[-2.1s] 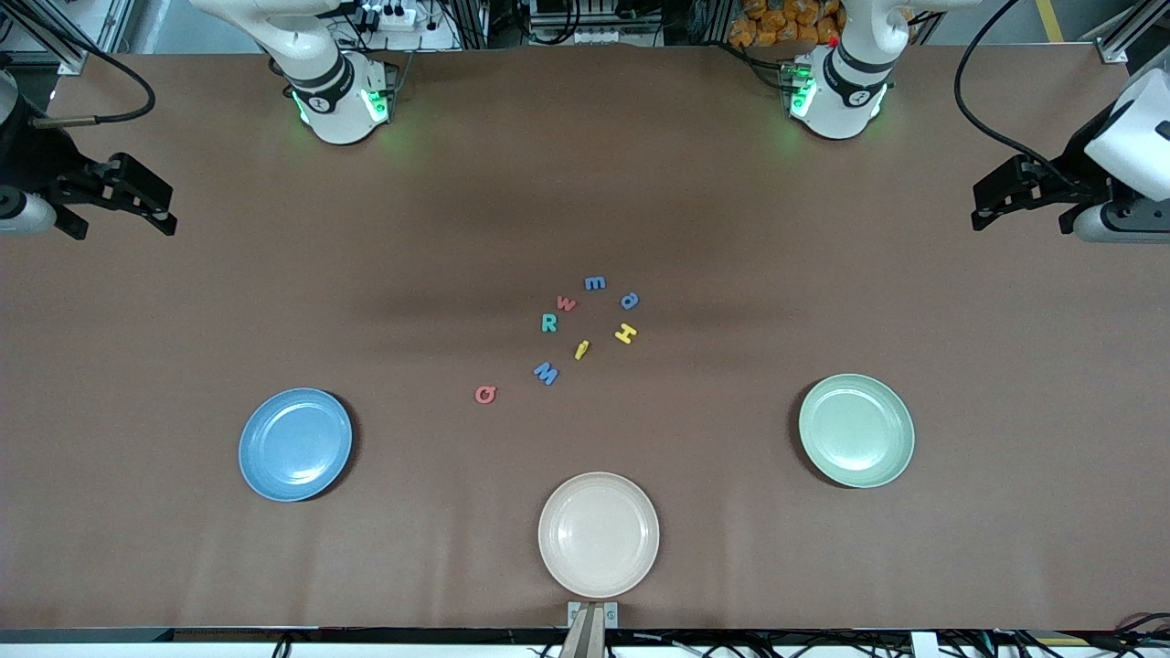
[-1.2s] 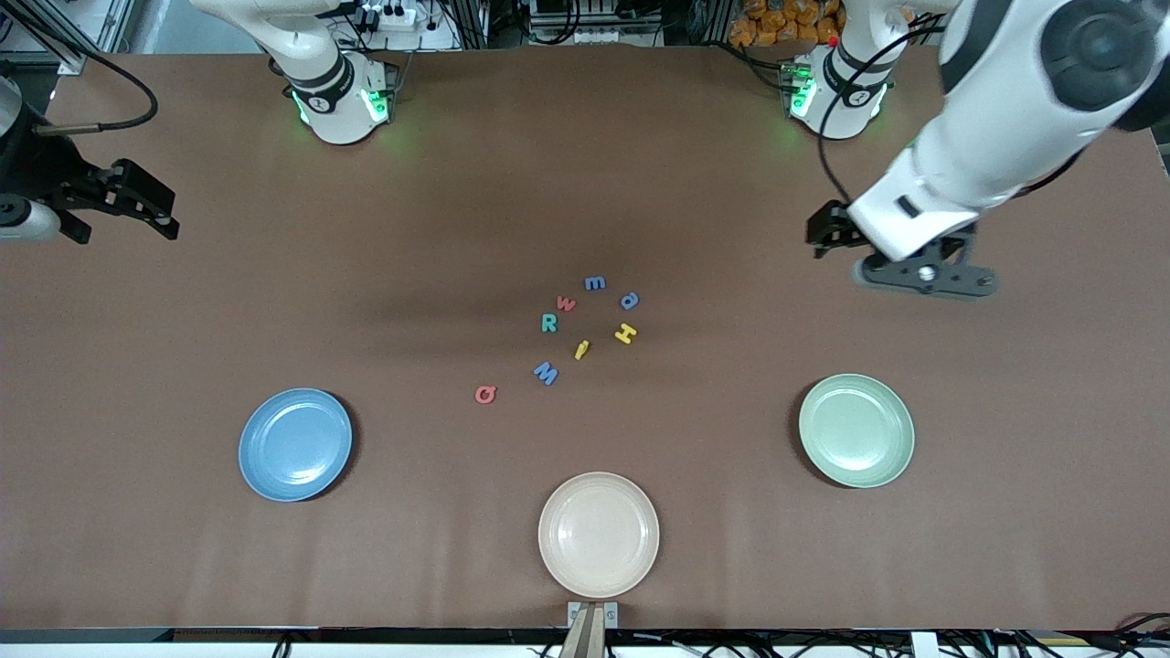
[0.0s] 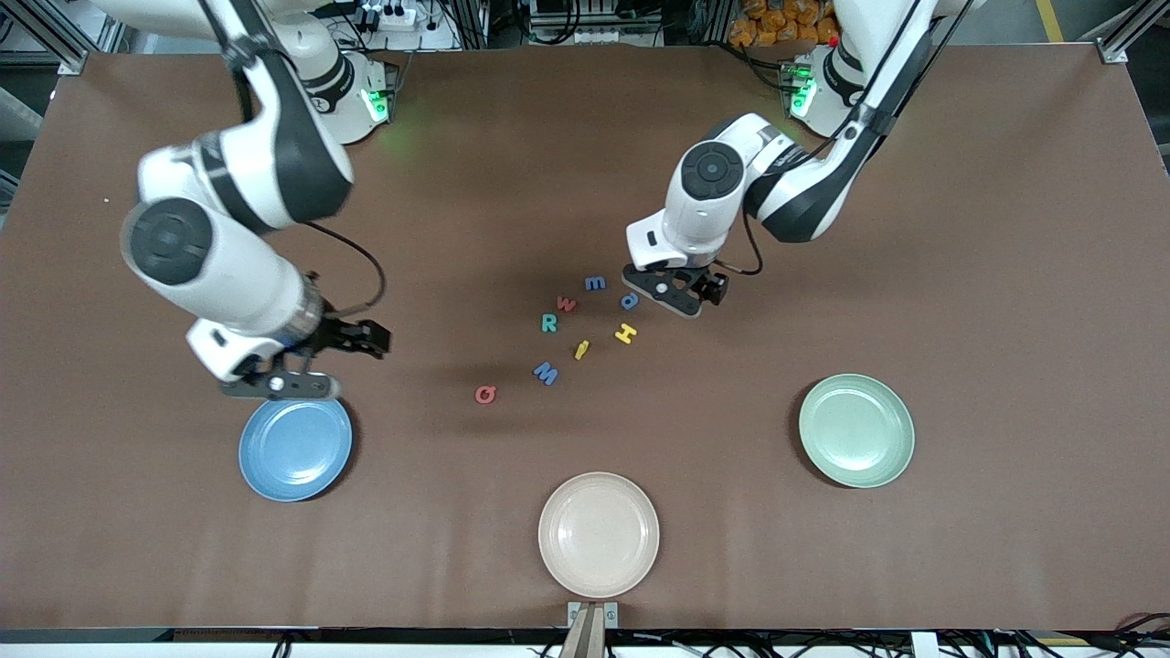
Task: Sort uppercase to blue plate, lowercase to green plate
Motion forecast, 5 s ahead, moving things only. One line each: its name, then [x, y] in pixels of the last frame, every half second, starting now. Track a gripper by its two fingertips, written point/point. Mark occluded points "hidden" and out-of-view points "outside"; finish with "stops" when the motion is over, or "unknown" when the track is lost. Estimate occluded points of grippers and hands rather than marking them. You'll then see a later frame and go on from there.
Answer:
red letter Q: [484, 395] [484, 395] [484, 395] hidden hidden hidden hidden hidden [346, 413] hidden hidden
robot's left gripper: [653, 276]/[697, 300] [631, 278]/[670, 306] [627, 283]/[661, 310] [623, 282]/[653, 308] [618, 288]/[646, 314] [618, 291]/[643, 315] [616, 290]/[639, 313] [619, 294]/[639, 315] [620, 294]/[638, 314] [624, 302]/[634, 312] [679, 335]/[690, 343]
robot's right gripper: [320, 353]/[381, 354] [376, 381]/[427, 395] [417, 383]/[461, 405] [439, 385]/[478, 411] [460, 386]/[499, 410] [466, 386]/[501, 408] [478, 396]/[493, 405] [457, 403]/[472, 412] [358, 416]/[376, 423] [291, 429]/[310, 432] [268, 434]/[301, 439]

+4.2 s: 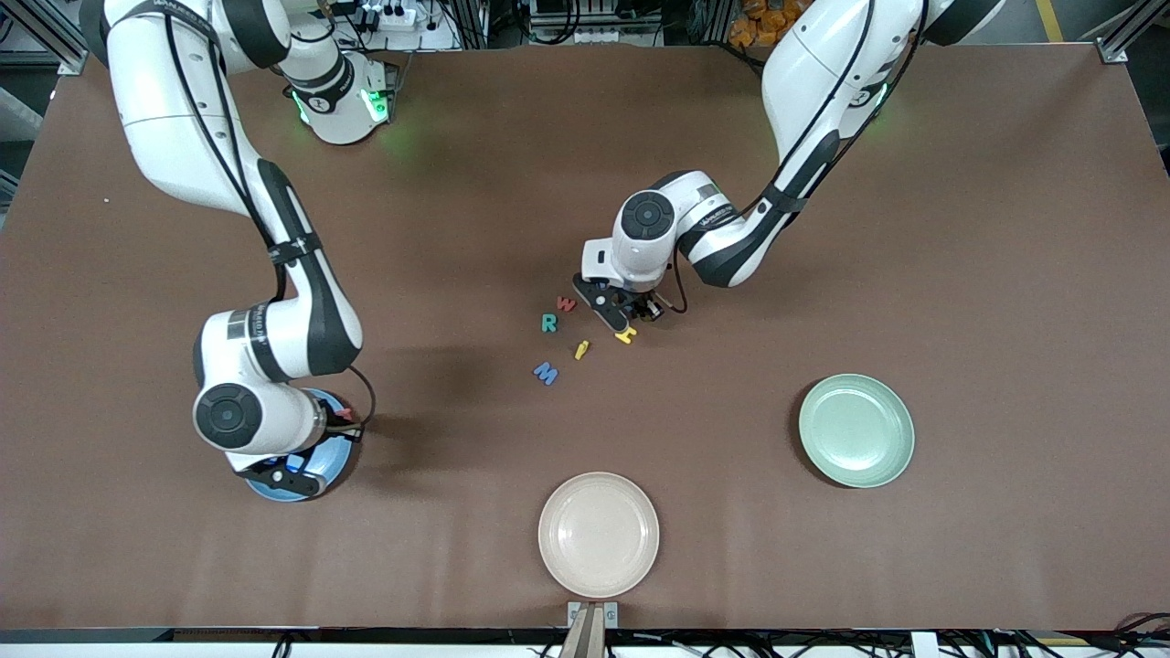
red letter Q: [346, 413] hidden hidden hidden [313, 440] stops
robot's left gripper: [622, 298]/[635, 313] [627, 306]/[636, 316] [733, 354]/[747, 361] [844, 387]/[860, 391] [862, 406]/[894, 412] [842, 404]/[897, 416] [786, 393]/[838, 411] [752, 383]/[803, 399] [695, 359]/[745, 376] [678, 351]/[724, 365] [673, 349]/[718, 363]
robot's right gripper: [330, 421]/[348, 426] [271, 434]/[292, 437] [263, 432]/[312, 440] [327, 419]/[378, 435] [453, 377]/[503, 389] [517, 346]/[566, 346] [524, 332]/[570, 328] [518, 331]/[564, 326] [520, 329]/[566, 324] [520, 326]/[565, 321] [533, 324]/[560, 321]

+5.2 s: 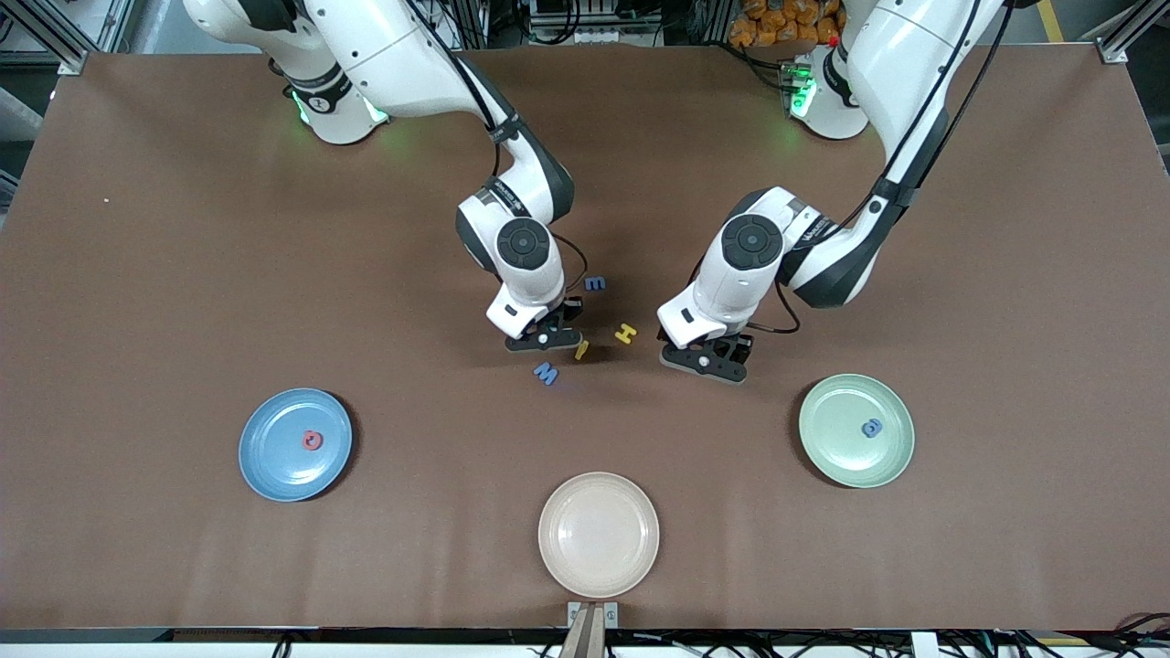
teal letter R: hidden hidden [388, 400] hidden hidden [298, 455] stops
robot's left gripper: [673, 350]/[717, 363] [655, 345]/[697, 359] [580, 323]/[616, 343] [562, 328]/[590, 350] [566, 335]/[591, 354] [573, 340]/[595, 357] [574, 344]/[592, 358] [580, 352]/[584, 355] [662, 389]/[667, 391] [807, 401]/[812, 404] [857, 404]/[866, 407]
robot's right gripper: [540, 324]/[554, 322] [503, 344]/[517, 344] [357, 402]/[372, 401] [261, 429]/[278, 426] [231, 447]/[260, 443] [214, 450]/[272, 443] [220, 451]/[277, 443] [221, 452]/[278, 445] [242, 451]/[299, 445] [363, 424]/[416, 417] [461, 393]/[510, 374]

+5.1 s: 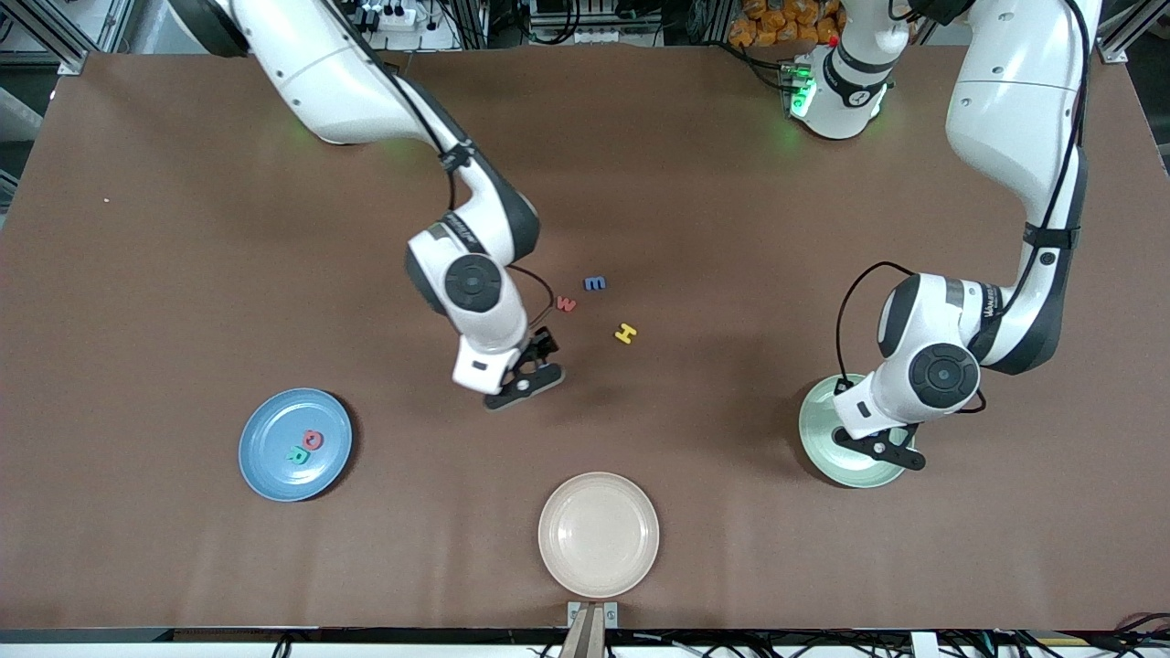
robot's left gripper: [858, 404]/[874, 409] [844, 403]/[896, 419] [837, 403]/[893, 420] [801, 393]/[857, 413] [771, 384]/[825, 406] [647, 339]/[687, 356] [570, 303]/[603, 325] [558, 294]/[574, 329] [556, 286]/[557, 317] [561, 292]/[559, 321] [563, 294]/[560, 322]
robot's right gripper: [491, 383]/[537, 362] [518, 388]/[558, 363] [517, 392]/[556, 367] [534, 386]/[557, 370] [529, 391]/[543, 382] [411, 431]/[429, 424] [290, 465]/[310, 460] [272, 468]/[314, 460] stops

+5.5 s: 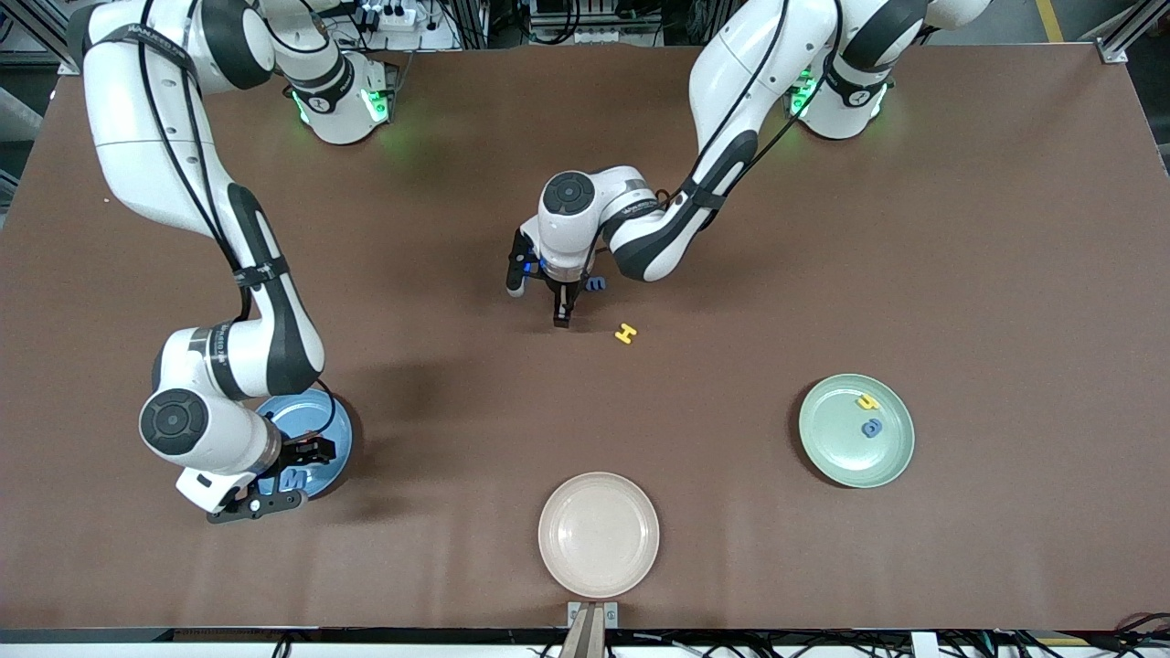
robot's left gripper: [566, 294]/[562, 322] [563, 302]/[562, 315] [572, 310]/[572, 322] [680, 357]/[687, 372] [816, 395]/[829, 407] [878, 401]/[892, 411] [882, 402]/[910, 420] [875, 402]/[924, 434] [880, 403]/[931, 435] [864, 397]/[917, 425] [846, 392]/[898, 420]
robot's right gripper: [269, 469]/[323, 459] [268, 469]/[323, 459] [254, 468]/[309, 459] [283, 460]/[335, 459] [418, 431]/[469, 432] [518, 400]/[568, 385] [602, 361]/[639, 332] [600, 353]/[631, 322] [599, 352]/[630, 321] [602, 350]/[632, 319] [614, 344]/[628, 330]

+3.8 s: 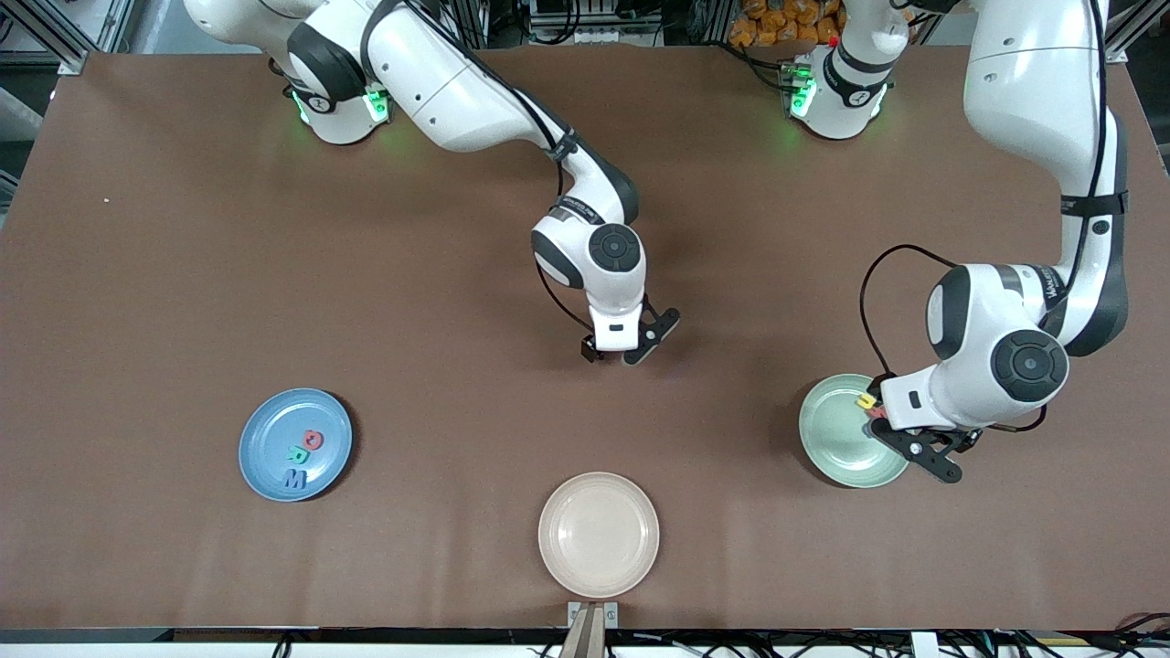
yellow letter H: hidden hidden hidden hidden hidden [371, 459] hidden hidden hidden [271, 433] [271, 433]
robot's left gripper: [880, 404]/[931, 437] [873, 400]/[925, 431] [850, 394]/[902, 422] [822, 387]/[872, 417] [734, 355]/[774, 393] [638, 317]/[661, 362] [595, 276]/[606, 317] [591, 257]/[599, 294] [593, 259]/[600, 295] stops
robot's right gripper: [598, 353]/[629, 322] [601, 351]/[632, 319] [608, 348]/[631, 324] [608, 344]/[620, 333] [511, 397]/[527, 388] [339, 460]/[358, 455] [257, 457]/[276, 456] [221, 428]/[246, 429] [218, 429]/[271, 430] [209, 441]/[264, 441] [193, 426]/[251, 426]

